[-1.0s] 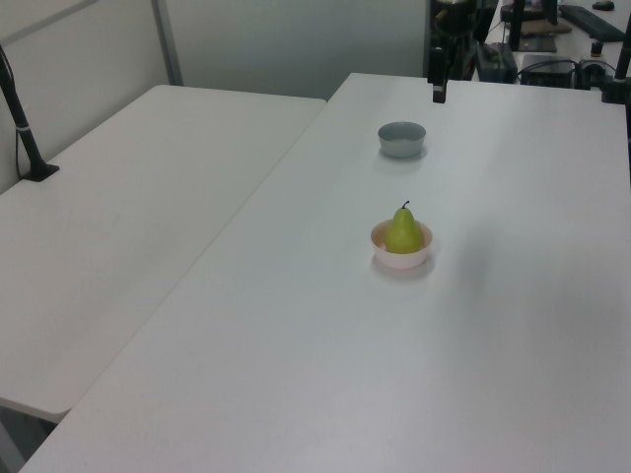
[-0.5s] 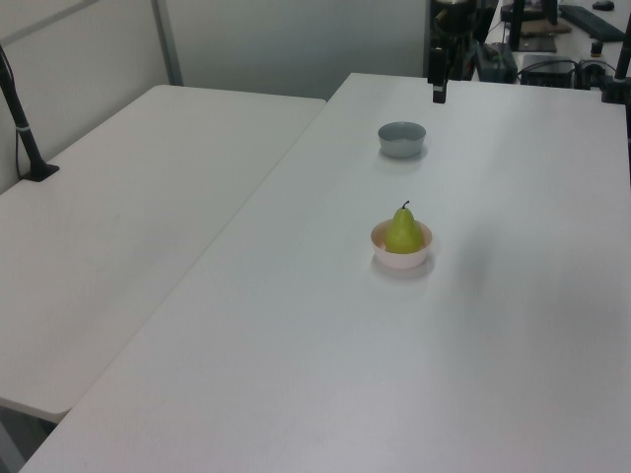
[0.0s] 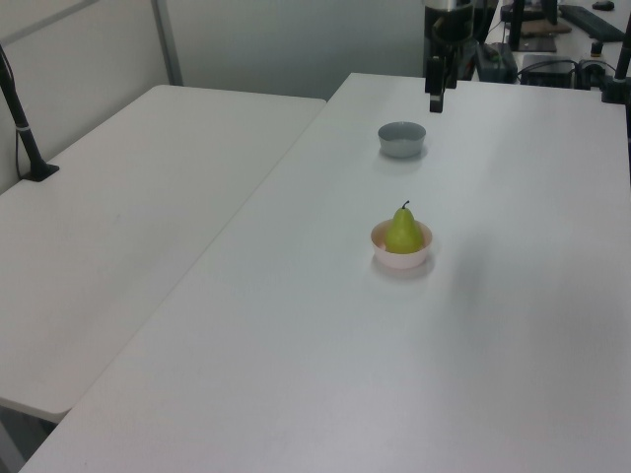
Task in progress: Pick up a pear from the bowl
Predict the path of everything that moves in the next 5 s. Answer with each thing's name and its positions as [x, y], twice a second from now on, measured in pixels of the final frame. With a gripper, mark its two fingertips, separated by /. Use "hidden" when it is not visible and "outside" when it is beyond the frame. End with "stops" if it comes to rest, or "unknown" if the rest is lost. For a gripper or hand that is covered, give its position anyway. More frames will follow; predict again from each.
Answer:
green pear: [403, 233] [403, 233] [403, 233] [403, 233] [403, 233] [403, 233] [403, 233] [403, 233] [402, 229] [404, 212] [413, 182]
gripper: [450, 89]/[437, 111] [430, 132]/[423, 157] [416, 173]/[418, 200] [406, 196]/[409, 223] [407, 212]/[410, 239] [405, 217]/[407, 243] [406, 222]/[408, 247] [406, 223]/[408, 246] [405, 221]/[407, 245] [405, 204]/[407, 227] [417, 170]/[418, 192]

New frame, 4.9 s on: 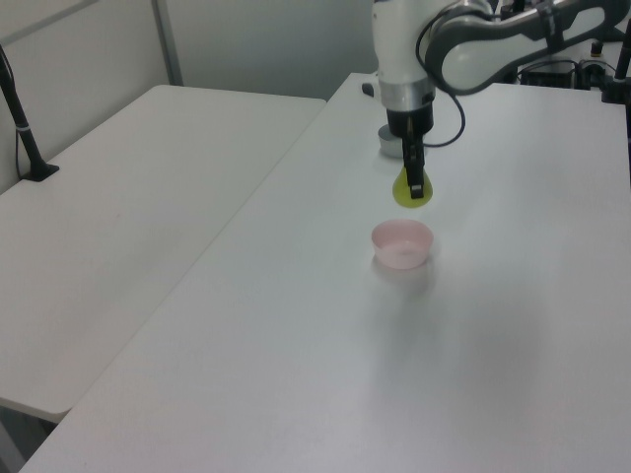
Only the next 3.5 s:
green pear: [412, 186] [420, 156] [428, 131] [412, 163] [414, 179] [414, 185] stops
gripper: [416, 174]/[417, 197] [426, 145]/[424, 167] [436, 117]/[429, 136] [419, 153]/[413, 172] [421, 169]/[415, 188] [422, 166]/[415, 189] [420, 158]/[412, 181] [426, 116]/[417, 141]

